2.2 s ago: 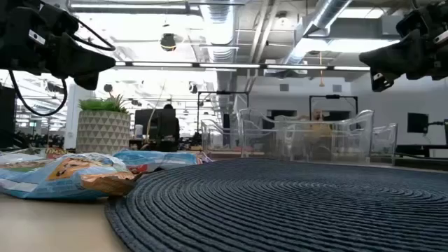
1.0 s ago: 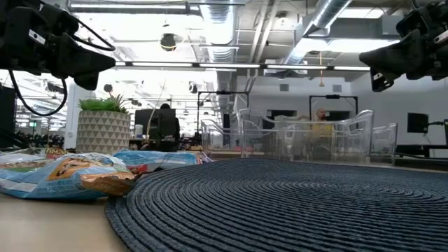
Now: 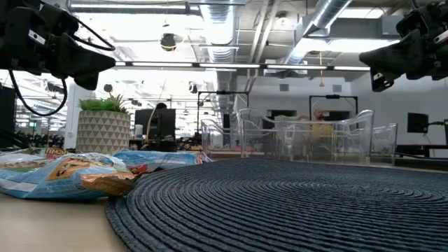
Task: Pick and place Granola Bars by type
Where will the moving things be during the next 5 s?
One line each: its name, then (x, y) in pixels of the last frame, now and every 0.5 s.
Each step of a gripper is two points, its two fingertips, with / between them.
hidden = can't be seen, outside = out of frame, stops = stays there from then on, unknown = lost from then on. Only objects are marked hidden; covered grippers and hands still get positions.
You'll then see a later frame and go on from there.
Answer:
robot's left gripper: (114, 65)/(114, 65) (102, 52)/(102, 52) (99, 50)/(98, 49) (115, 65)/(104, 56) (130, 71)/(121, 70) (140, 125)/(131, 131) (148, 128)/(149, 131) (133, 138)/(142, 136) (135, 150)/(149, 149) (128, 158)/(148, 157) (117, 159)/(136, 160)

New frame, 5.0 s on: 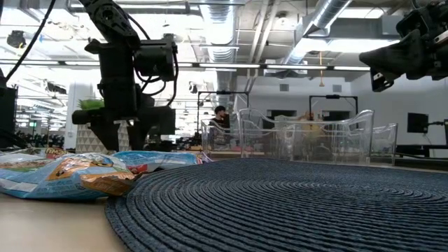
tan-ended granola bar: hidden hidden hidden (240, 56) (256, 76) (274, 108) (272, 133) (267, 147) (265, 155) stops
robot's left gripper: (117, 159)/(136, 160) (134, 158)/(139, 158) (191, 130)/(195, 128) (240, 59)/(242, 55) (262, 72)/(264, 71) (275, 107)/(277, 108) (269, 111)/(274, 113) (259, 84)/(266, 81) (201, 102)/(196, 106) (185, 133)/(174, 139) (190, 149)/(178, 155)

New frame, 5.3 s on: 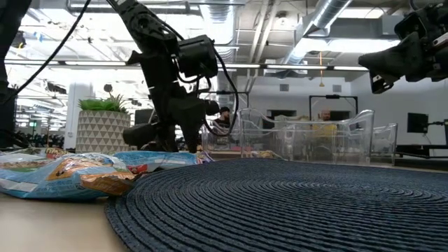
light blue granola bar: hidden hidden (193, 124) (216, 80) (244, 72) (275, 74) (281, 100) (269, 138) (265, 153) stops
robot's left gripper: (193, 158)/(180, 165) (190, 162)/(183, 166) (198, 124)/(197, 125) (223, 56)/(224, 55) (244, 57)/(245, 56) (281, 63)/(282, 64) (301, 83)/(300, 86) (268, 101)/(268, 102) (247, 117)/(248, 119) (251, 103)/(254, 107) (215, 84)/(217, 83)

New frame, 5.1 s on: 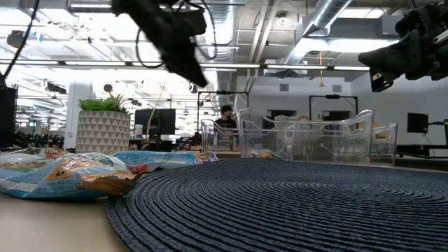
blue and purple granola bar: (193, 158) (193, 158) (193, 158) (191, 158) (192, 157) (225, 90) (242, 31) (229, 50) (219, 75) (231, 88) (227, 116)
robot's left gripper: (204, 88)/(206, 86) (174, 117)/(175, 114) (165, 146)/(166, 146) (164, 167)/(164, 170) (167, 167)/(167, 168) (215, 98)/(216, 97) (239, 37)/(240, 35) (225, 64)/(226, 64) (210, 77)/(212, 77) (223, 90)/(224, 90) (225, 117)/(225, 118)

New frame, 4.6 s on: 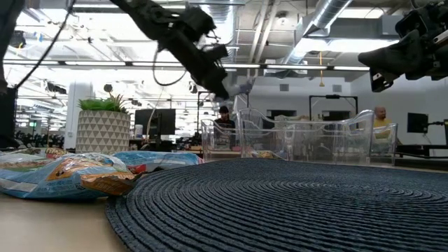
blue and purple granola bar: (234, 90) (225, 122) (227, 153) stops
robot's left gripper: (226, 97)/(227, 98) (224, 117)/(225, 119) (227, 108)/(230, 111) (242, 68)/(245, 67) (205, 82)/(206, 78) (171, 103)/(168, 100) (130, 109)/(121, 108) (105, 134)/(87, 138) (120, 142)/(104, 148) (115, 156)/(98, 162) (127, 160)/(117, 164)

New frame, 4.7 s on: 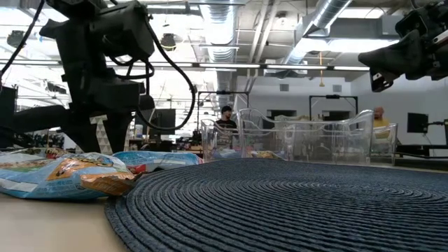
blue granola bar: hidden (146, 149) (180, 119) (215, 90) (220, 111) (225, 133) (230, 154) stops
robot's left gripper: (119, 162)/(102, 168) (147, 149)/(145, 151) (210, 92)/(209, 93) (219, 85)/(219, 85) (235, 96)/(235, 97) (230, 95)/(232, 100) (231, 81)/(232, 84) (155, 104)/(152, 102) (66, 122)/(65, 119) outside outside

